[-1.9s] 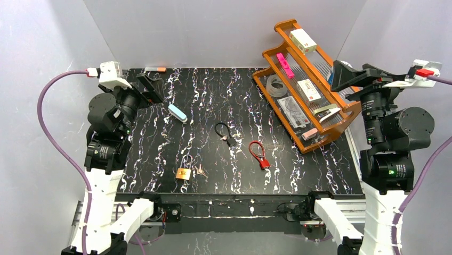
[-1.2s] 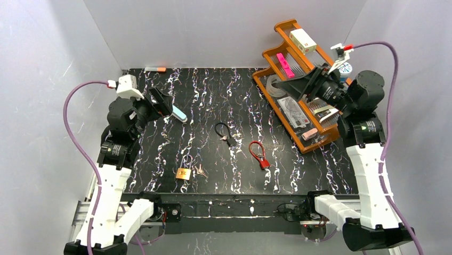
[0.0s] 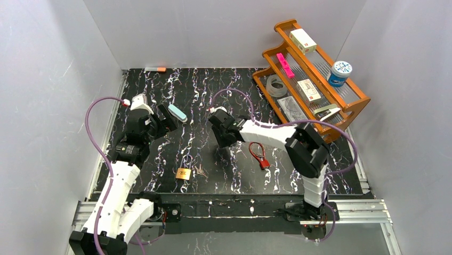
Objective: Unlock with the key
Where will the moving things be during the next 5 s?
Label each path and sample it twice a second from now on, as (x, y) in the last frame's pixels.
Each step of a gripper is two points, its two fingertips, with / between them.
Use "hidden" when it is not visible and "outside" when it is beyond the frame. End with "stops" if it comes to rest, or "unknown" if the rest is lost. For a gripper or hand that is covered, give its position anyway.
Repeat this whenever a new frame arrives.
small bunch of keys: (201, 171) (201, 171) (201, 171) (201, 171) (201, 171) (201, 171) (205, 149) (210, 124) (212, 113) (207, 123) (208, 127)
robot's left gripper: (159, 127)/(176, 118) (155, 131)/(171, 121) (146, 135)/(163, 123) (142, 137)/(159, 124) (141, 137)/(158, 124) (141, 138)/(158, 125) (145, 137)/(161, 124) (178, 123)/(190, 120) (196, 110)/(201, 114) (203, 116)/(204, 118) (207, 121)/(207, 122)
robot's right gripper: (220, 145)/(226, 143) (201, 163)/(208, 159) (197, 166)/(204, 164) (195, 164)/(199, 163) (198, 164)/(203, 163) (201, 165)/(202, 164) (206, 154)/(206, 154) (207, 114)/(207, 114) (213, 101)/(213, 101) (206, 112)/(206, 112) (204, 114)/(204, 114)

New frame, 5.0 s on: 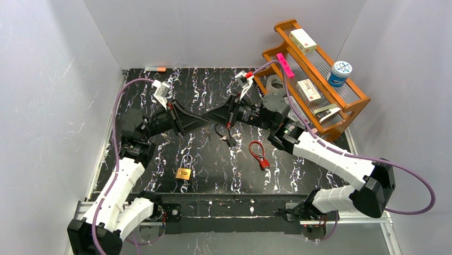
small bunch of keys: (208, 127) (207, 123) (206, 119) stops
robot's left gripper: (207, 121)/(207, 122) (207, 120)/(207, 120) (206, 112)/(206, 112) (204, 110)/(204, 110) (203, 109)/(203, 109) (203, 110)/(203, 110) (203, 110)/(203, 110) (204, 105)/(204, 106) stops

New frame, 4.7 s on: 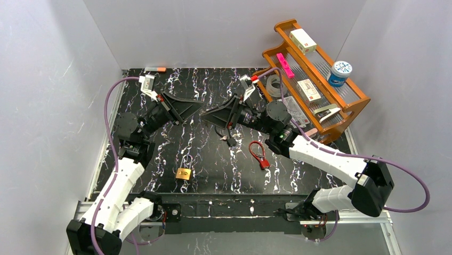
small bunch of keys: (202, 118) (204, 118) (204, 115) (204, 116) (204, 116) (209, 119) (221, 126) (229, 131) (229, 132) stops
robot's left gripper: (202, 104)/(202, 104) (202, 103)/(202, 103) (202, 104)/(202, 104) (202, 104)/(202, 104) (202, 104)/(202, 104) (198, 101)/(201, 102) (171, 137)/(188, 127) (172, 172)/(189, 163) (181, 176)/(197, 169) (181, 176)/(191, 172) (183, 176)/(194, 172)
robot's right gripper: (202, 116)/(204, 113) (202, 114)/(205, 111) (202, 111)/(205, 109) (203, 112)/(204, 110) (204, 113)/(204, 113) (208, 111)/(208, 111) (225, 123)/(225, 123) (229, 126)/(229, 126) (229, 129)/(229, 129) stops

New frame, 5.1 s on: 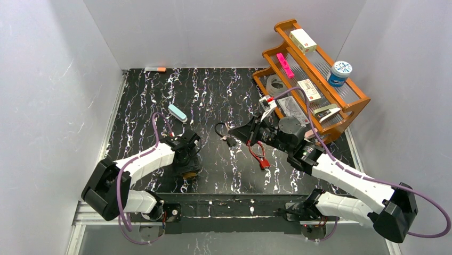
brass padlock: (189, 170) (190, 168) (189, 164) (189, 164) (189, 164) (189, 164) (189, 164) (189, 164) (189, 166) (198, 164) (211, 154)
robot's left gripper: (186, 175)/(196, 171) (186, 172)/(197, 168) (184, 161)/(199, 157) (190, 154)/(198, 152) (192, 156)/(198, 154) (193, 157)/(196, 156) (190, 155)/(194, 154) (193, 154)/(193, 154) (194, 154)/(195, 154) (203, 152)/(203, 152) (210, 148)/(210, 148)

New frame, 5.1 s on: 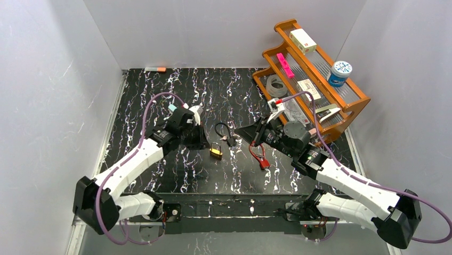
small bunch of keys: (235, 135) (236, 136) (245, 136) (252, 137) stops
robot's left gripper: (211, 146)/(211, 146) (202, 153)/(204, 152) (200, 152)/(216, 142) (207, 156)/(222, 145) (211, 152)/(222, 145) (213, 155)/(219, 151) (214, 156)/(217, 155) (214, 160)/(217, 161) (205, 158)/(214, 160) (207, 158)/(216, 160) (211, 160)/(212, 161)
robot's right gripper: (236, 129)/(236, 129) (237, 130)/(237, 130) (246, 130)/(246, 130) (254, 130)/(254, 130) (257, 132)/(257, 132) (257, 132)/(257, 132) (257, 132)/(257, 132) stops

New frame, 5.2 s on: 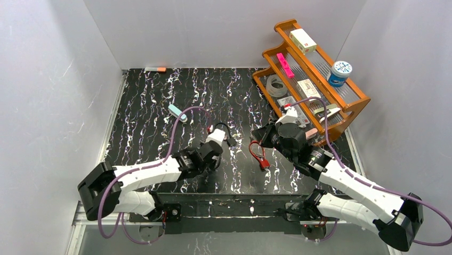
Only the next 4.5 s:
brass padlock: hidden (221, 109) (226, 97) (227, 91) (224, 99) (224, 102) (223, 103) (221, 105) (219, 109) (217, 113)
small bunch of keys: (253, 138) (248, 133) (247, 139) (246, 142) (244, 140) (239, 136) (238, 134) (237, 133) (235, 135) (232, 136)
robot's left gripper: (213, 158)/(215, 158) (222, 111)/(224, 111) (233, 96)/(234, 96) (230, 96)/(229, 95) (226, 103)/(225, 102) (225, 107)/(225, 107) (224, 109)/(223, 109) (224, 110)/(224, 109) (222, 113)/(222, 113) (219, 119)/(219, 119)
robot's right gripper: (253, 131)/(253, 131) (249, 128)/(249, 128) (244, 133)/(244, 133) (248, 136)/(248, 136) (244, 132)/(244, 132) (239, 128)/(239, 128) (239, 126)/(239, 126) (238, 126)/(238, 126) (235, 127)/(235, 127) (232, 131)/(232, 131)

